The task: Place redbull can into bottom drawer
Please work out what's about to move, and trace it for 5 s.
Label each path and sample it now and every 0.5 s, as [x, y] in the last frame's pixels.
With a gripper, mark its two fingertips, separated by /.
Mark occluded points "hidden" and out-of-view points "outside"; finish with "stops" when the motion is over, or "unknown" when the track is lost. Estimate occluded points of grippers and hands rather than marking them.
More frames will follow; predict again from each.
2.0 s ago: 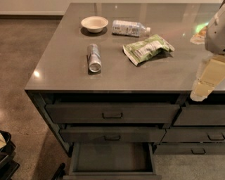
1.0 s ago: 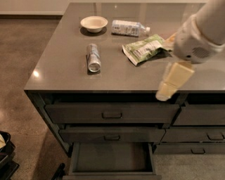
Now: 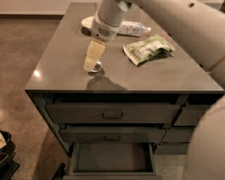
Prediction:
silver and blue Red Bull can: [94, 58] [94, 58] [94, 58] [94, 58] [94, 58] [94, 58] [94, 58] [92, 57] [90, 56] [88, 55] [86, 53]
robot gripper with tan fingers: [88, 69]/[97, 36] [84, 70]/[94, 36] [91, 73]/[101, 42] [88, 65]/[98, 37] [86, 63]/[97, 36] [84, 63]/[96, 37] [83, 63]/[96, 38] [83, 66]/[97, 42] [85, 66]/[96, 45] [88, 64]/[95, 47] [90, 62]/[94, 50]

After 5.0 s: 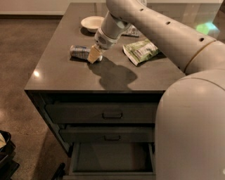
silver and blue Red Bull can: [86, 53] [89, 55] [110, 58] [130, 63] [136, 73] [139, 82] [135, 87] [136, 106] [136, 128] [134, 144] [132, 146]
robot gripper with tan fingers: [90, 62]/[94, 50] [93, 62]/[97, 51] [115, 66]/[118, 54] [136, 72]/[139, 61] [141, 84]/[144, 72] [143, 94]/[146, 82] [139, 100]/[142, 89] [138, 118]/[142, 110] [136, 138]/[141, 132] [133, 153]/[138, 149] [131, 155]/[137, 151]

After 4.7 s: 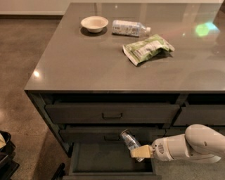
silver and blue Red Bull can: [133, 146] [132, 147] [132, 152] [132, 159] [132, 162] [131, 162] [131, 158] [131, 153] [131, 151] stops
robot gripper with tan fingers: [131, 154]/[137, 150] [131, 155]/[136, 152] [131, 159]/[136, 158] [130, 165]/[136, 166] [129, 167]/[135, 169] [128, 167]/[134, 170] [128, 162]/[134, 166] [127, 156]/[133, 160] [127, 154]/[133, 159] stops

